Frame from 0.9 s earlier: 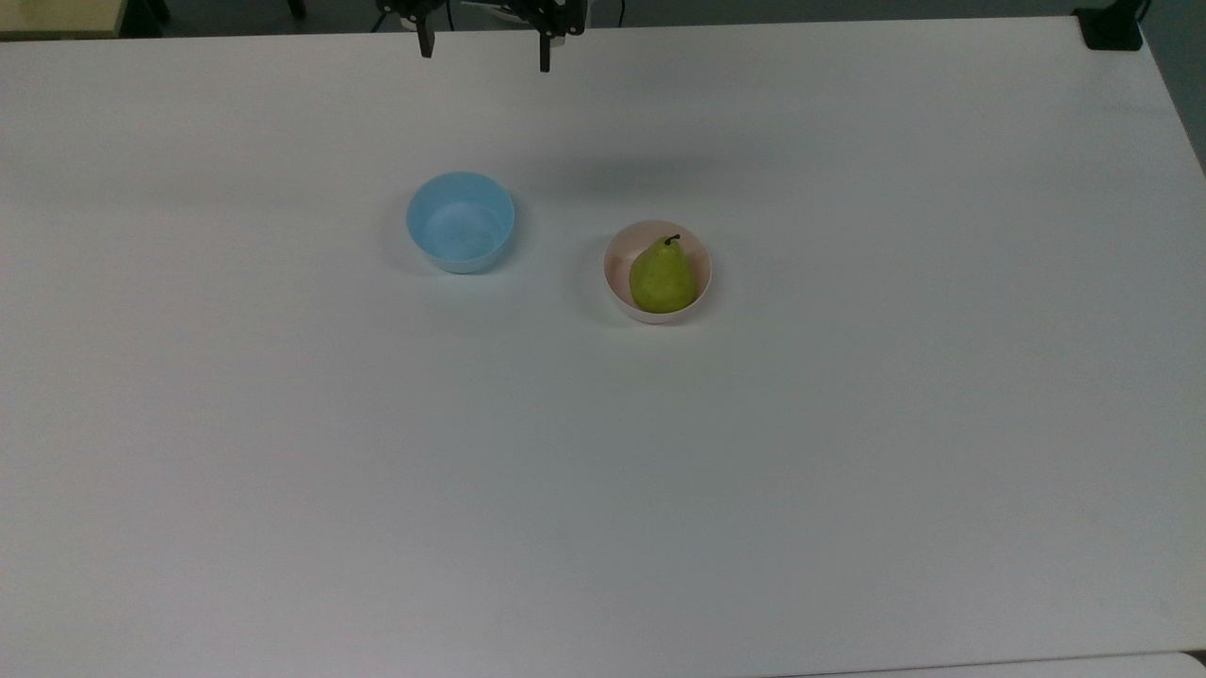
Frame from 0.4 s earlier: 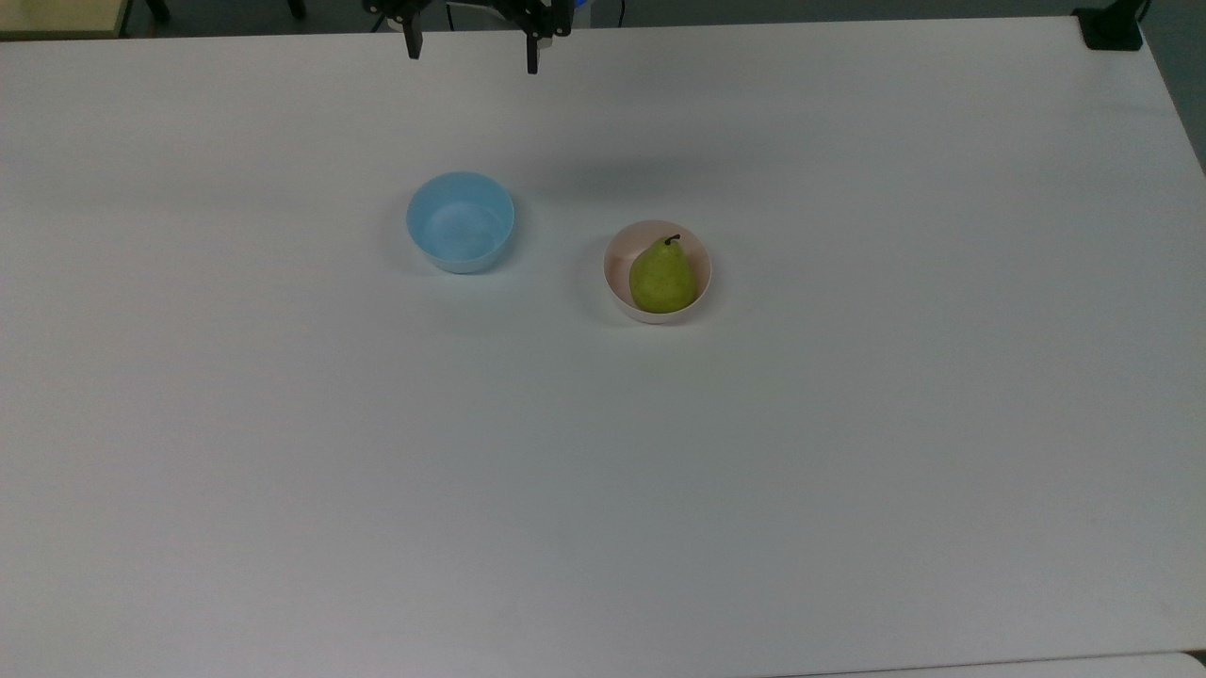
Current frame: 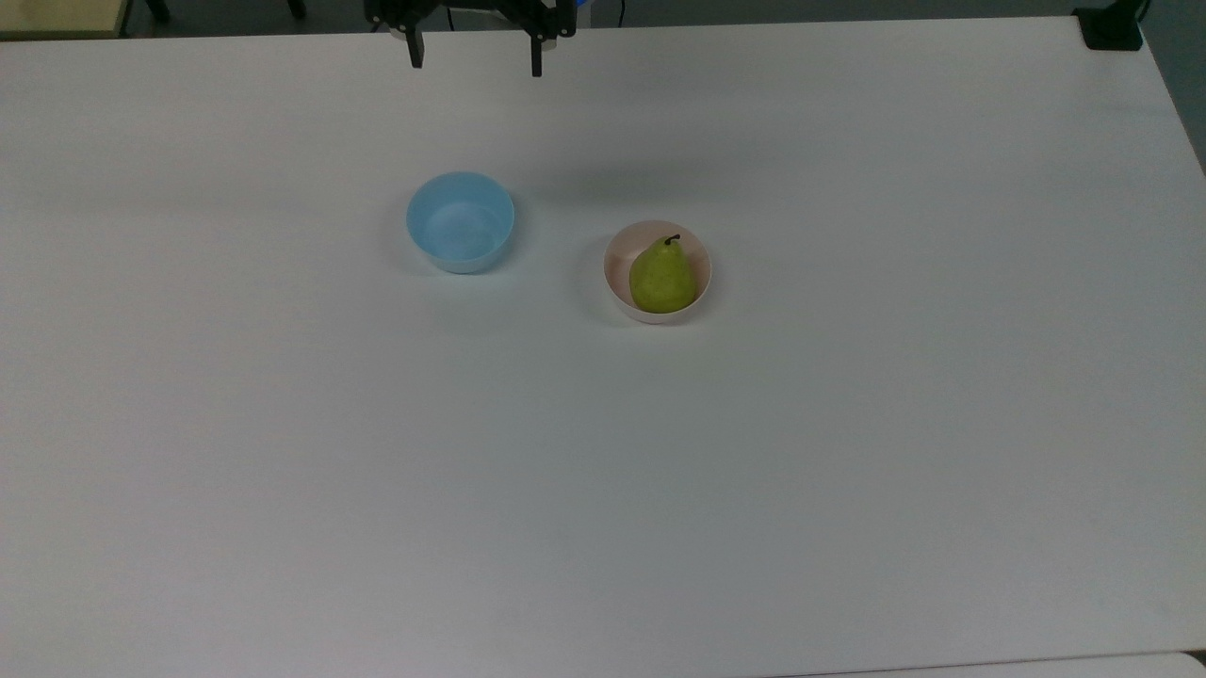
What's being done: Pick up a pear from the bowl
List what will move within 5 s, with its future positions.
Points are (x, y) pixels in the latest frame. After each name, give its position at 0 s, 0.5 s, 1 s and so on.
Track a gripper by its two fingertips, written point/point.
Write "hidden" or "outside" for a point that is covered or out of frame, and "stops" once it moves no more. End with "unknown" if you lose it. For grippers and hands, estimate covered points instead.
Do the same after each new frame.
green pear: (661, 277) (661, 277) (661, 277) (661, 277) (661, 277) (661, 277) (661, 277) (660, 277) (663, 278) (663, 270) (645, 247)
gripper: (423, 61)/(529, 69) (513, 121)/(614, 113) (583, 198)/(669, 179) (606, 240)/(686, 219) (624, 254)/(700, 230) (624, 268)/(689, 248) (625, 274)/(687, 255) (625, 278)/(686, 259) (639, 276)/(691, 259) (641, 275)/(689, 259) (624, 237)/(676, 223)

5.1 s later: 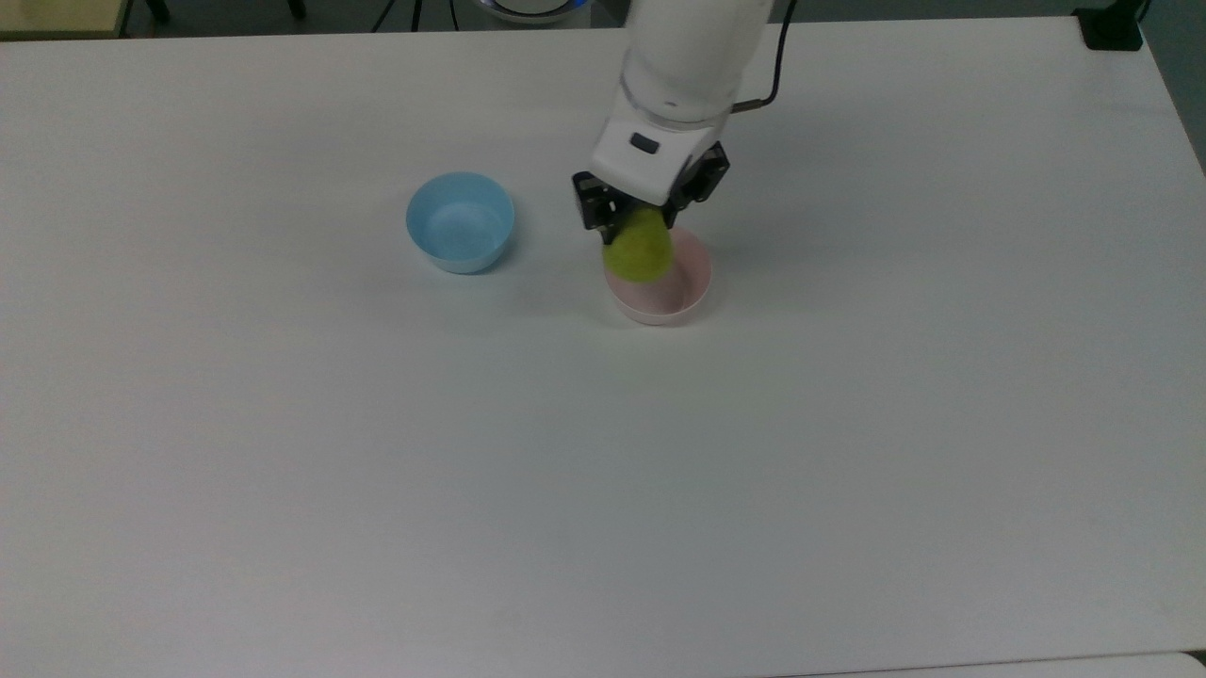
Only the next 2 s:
green pear: (639, 243) (484, 292) (449, 326) stops
gripper: (612, 235)/(665, 222) (450, 278)/(509, 276) (423, 311)/(478, 311) (403, 304)/(489, 305) (393, 179)/(492, 189)

